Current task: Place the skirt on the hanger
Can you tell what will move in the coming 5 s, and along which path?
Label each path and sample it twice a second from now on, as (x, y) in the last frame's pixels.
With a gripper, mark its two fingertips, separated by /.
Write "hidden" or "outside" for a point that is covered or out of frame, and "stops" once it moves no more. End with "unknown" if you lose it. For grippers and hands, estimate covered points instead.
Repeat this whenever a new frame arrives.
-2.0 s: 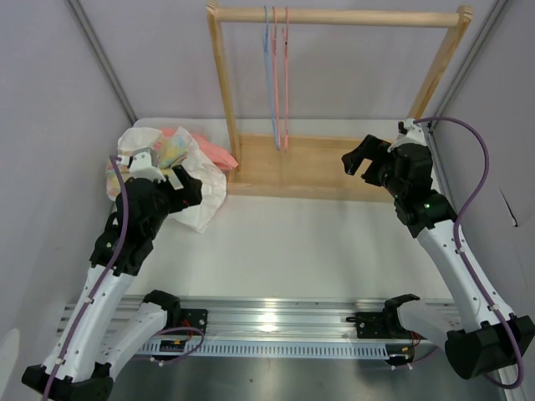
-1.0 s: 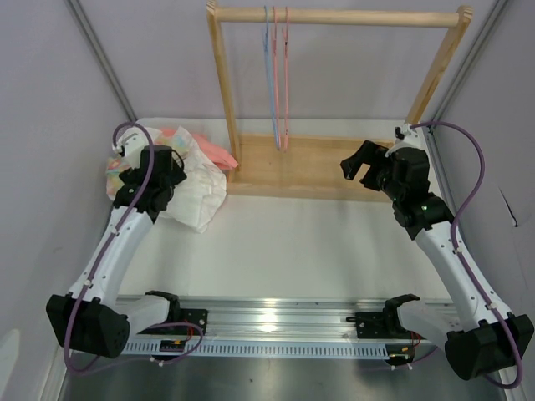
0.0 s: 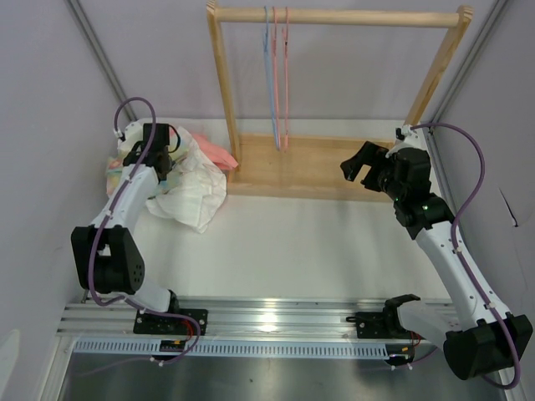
floral skirt: (149, 167) (155, 162) (212, 178) (237, 224) (262, 254) (269, 257) (269, 257) (269, 257) (272, 256) (290, 246) (297, 247)
white cloth: (177, 179) (177, 179) (174, 179) (162, 168) (169, 175) stops
robot's left gripper: (157, 171)/(158, 171) (162, 125)/(162, 125) (223, 147)/(223, 147) (280, 209)/(280, 209) (305, 249)/(313, 253) (245, 208)/(261, 208) (220, 213)/(233, 212) (217, 213)/(229, 212) (216, 213)/(229, 213) (224, 201)/(237, 201) (232, 198)/(245, 199)
robot's right gripper: (343, 164)/(369, 172) (342, 165)/(368, 173) (343, 160)/(370, 168) (344, 163)/(370, 171) (338, 187)/(364, 195) (314, 210)/(339, 214) (282, 220)/(304, 217) (272, 220)/(295, 215) (299, 210)/(300, 210) (331, 207)/(332, 207) (336, 210)/(337, 210)

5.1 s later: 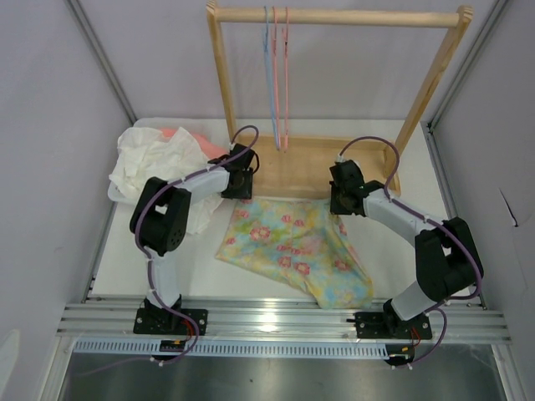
floral skirt: (298, 247) (303, 243) (312, 226) (314, 164) (310, 132) (306, 123) (306, 170) (305, 196) (303, 211) stops
blue wire hanger: (271, 80) (271, 80) (271, 80) (269, 75) (264, 65) (265, 64) (238, 67) (238, 67) (240, 68) (237, 68) (232, 70)
robot's left gripper: (233, 198)/(245, 199) (243, 200)/(245, 200) (246, 188)/(246, 188) (245, 94)/(245, 94) (247, 78)/(247, 78) (252, 74)/(252, 74) (247, 171)/(247, 171) (247, 221)/(247, 221) (237, 221)/(253, 219) (229, 167)/(246, 168) (215, 48)/(237, 46)
robot's right gripper: (336, 210)/(338, 210) (340, 207)/(341, 207) (355, 187)/(356, 187) (371, 113)/(372, 113) (375, 82)/(375, 83) (373, 84)/(374, 85) (365, 176)/(366, 177) (364, 222)/(365, 223) (357, 217)/(376, 232) (358, 183)/(378, 197) (351, 176)/(370, 189)

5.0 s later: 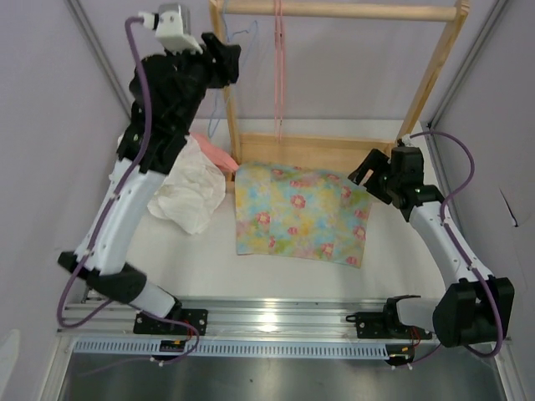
blue wire hanger: (232, 70) (235, 72) (237, 72) (235, 71) (237, 71) (236, 83) (229, 132) (248, 203) (297, 252) (311, 256) (304, 254)
robot's left gripper: (215, 47)/(237, 46) (232, 66)/(249, 66) (232, 64)/(246, 63) (238, 61)/(238, 61) (239, 56)/(239, 56) (235, 72)/(235, 72) (223, 122)/(223, 122) (244, 198)/(244, 198) (292, 253)/(292, 253) (307, 251)/(307, 251) (299, 247)/(299, 247)
robot's right gripper: (351, 176)/(370, 189) (352, 172)/(372, 185) (351, 172)/(370, 184) (350, 172)/(370, 184) (349, 173)/(369, 184) (349, 174)/(369, 184) (352, 173)/(373, 184) (365, 179)/(387, 190) (363, 195)/(385, 206) (361, 225)/(381, 236) (353, 243)/(369, 252)

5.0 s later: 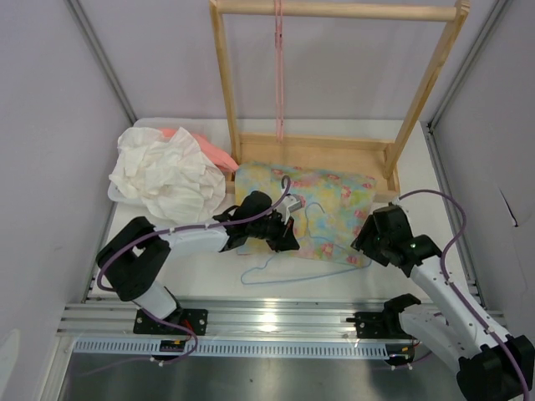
blue wire hanger: (303, 254) (303, 252) (300, 246) (300, 246) (299, 240) (302, 237) (301, 229) (305, 219) (305, 214) stops
robot's left gripper: (299, 247)/(299, 247) (297, 244)/(297, 244) (294, 237)/(294, 237) (293, 236)/(293, 236) (289, 232)/(289, 232) (282, 228)/(282, 228) (283, 218)/(283, 218) (290, 210)/(290, 210) (293, 207)/(293, 207) stops
robot's right gripper: (353, 244)/(369, 254) (349, 254)/(364, 263) (347, 258)/(362, 267) (351, 259)/(356, 261) (367, 234)/(369, 236) (374, 225)/(376, 226) (380, 230)/(382, 231) (364, 232)/(379, 243) (333, 237)/(354, 247) (320, 241)/(339, 250) (327, 238)/(329, 239)

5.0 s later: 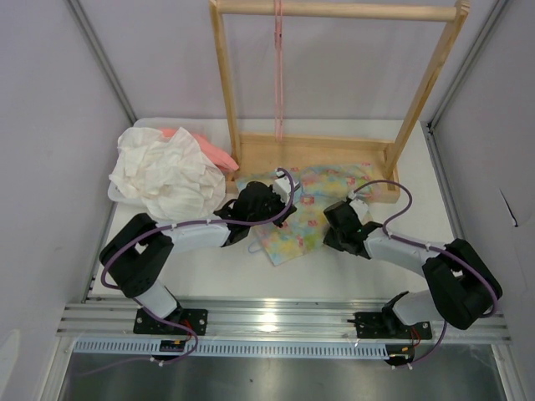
floral skirt: (307, 211) (307, 211) (309, 214) (308, 215) (303, 207) (296, 204) (289, 203) (312, 181) (331, 144) (337, 125) (332, 108)
blue wire hanger: (304, 213) (305, 213) (308, 196) (306, 190) (302, 187) (293, 181) (286, 174) (306, 146) (334, 109) (341, 90) (335, 72)
robot's left gripper: (295, 208)/(295, 208) (296, 207)/(296, 207) (304, 196)/(304, 196) (301, 190)/(301, 190) (298, 185)/(298, 185) (289, 187)/(289, 187) (280, 173)/(280, 173) (298, 136)/(298, 136) (338, 96)/(338, 96) (349, 74)/(349, 74) (336, 59)/(336, 59)
robot's right gripper: (327, 239)/(331, 241) (332, 243)/(332, 243) (338, 250)/(338, 250) (339, 253)/(339, 253) (331, 232)/(355, 241) (370, 185)/(387, 200) (364, 170)/(380, 183) (379, 152)/(395, 165) (395, 155)/(412, 171) (391, 169)/(409, 183) (387, 174)/(406, 187)

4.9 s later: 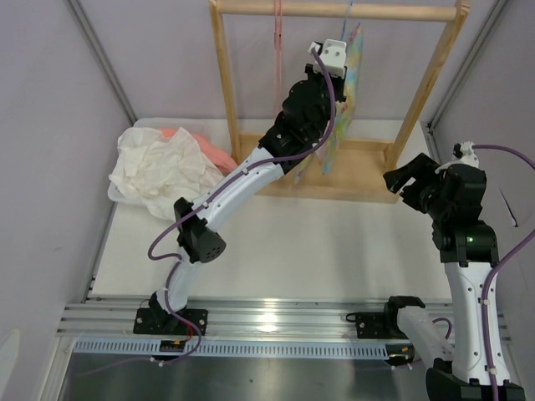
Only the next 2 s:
floral skirt: (334, 109) (328, 106) (331, 112) (324, 116) (324, 117)
robot's left gripper: (338, 61)/(338, 61) (328, 59)/(328, 59) (335, 64)/(339, 65) (327, 64)/(344, 69) (294, 70)/(316, 79)
robot's right gripper: (387, 174)/(406, 186) (385, 175)/(404, 187) (383, 178)/(402, 190) (383, 175)/(402, 187) (380, 163)/(400, 175)

